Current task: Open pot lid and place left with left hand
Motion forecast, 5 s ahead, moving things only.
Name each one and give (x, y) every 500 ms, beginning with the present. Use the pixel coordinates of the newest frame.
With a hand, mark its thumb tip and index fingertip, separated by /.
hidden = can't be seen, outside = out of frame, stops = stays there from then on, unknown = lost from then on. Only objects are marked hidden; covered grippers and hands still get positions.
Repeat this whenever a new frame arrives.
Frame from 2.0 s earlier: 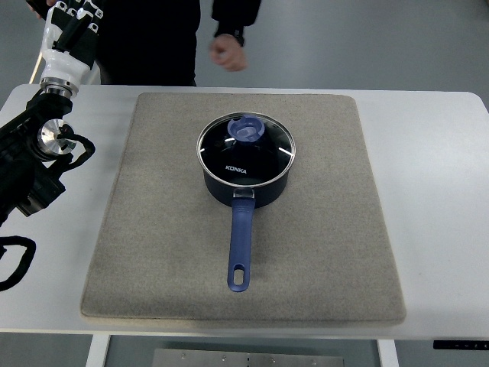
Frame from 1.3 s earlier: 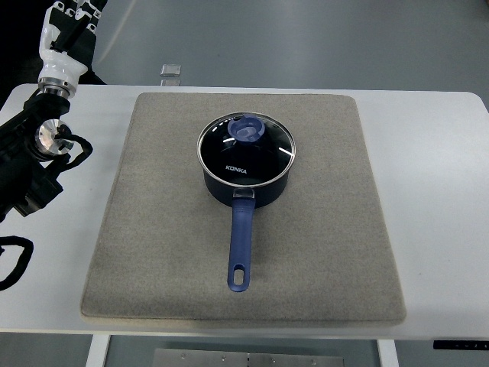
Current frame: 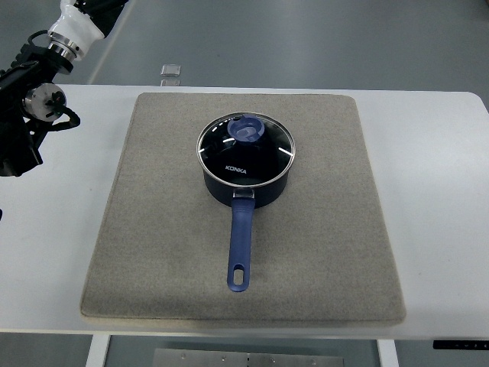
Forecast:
white and black robot hand: (128, 0)/(111, 0) (209, 43)/(200, 5) (222, 89)/(259, 30) (210, 126)/(267, 91) (218, 131)/(285, 112) (218, 136)/(285, 120) (214, 140)/(282, 126) (206, 143)/(274, 128) (207, 138)/(275, 125) (210, 131)/(277, 118) (207, 132)/(274, 120)

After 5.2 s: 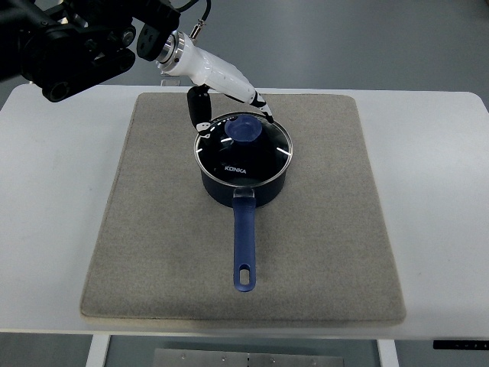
glass pot lid with blue knob: (243, 149) (243, 149) (240, 150) (238, 151) (236, 151) (235, 150) (237, 142) (215, 110) (169, 98) (153, 112) (148, 132)
white and black robot hand: (205, 135)/(273, 122) (204, 137)/(271, 126) (206, 138)/(265, 127) (208, 138)/(259, 127) (210, 137)/(257, 127) (212, 135)/(256, 127) (215, 128)/(258, 120) (197, 102)/(232, 85) (154, 93)/(182, 72) (139, 108)/(166, 88) (135, 129)/(160, 110)

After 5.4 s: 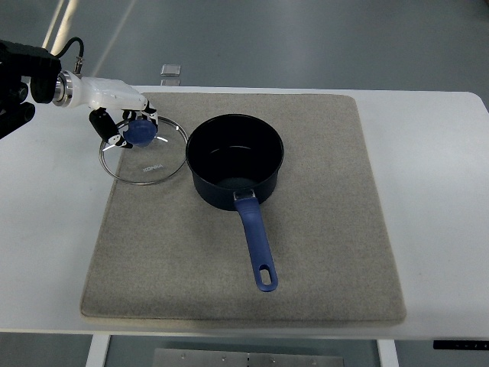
glass pot lid with blue knob: (144, 149) (152, 154) (154, 157) (154, 158) (156, 155) (158, 152) stops
white and black robot hand: (131, 146)/(156, 128) (141, 151)/(166, 133) (142, 153)/(167, 136) (124, 125)/(139, 111) (93, 73)/(92, 65) (62, 20)/(45, 18) (51, 14)/(29, 0) (51, 40)/(33, 1) (50, 49)/(32, 4) (64, 46)/(48, 2) (61, 1)/(41, 0)

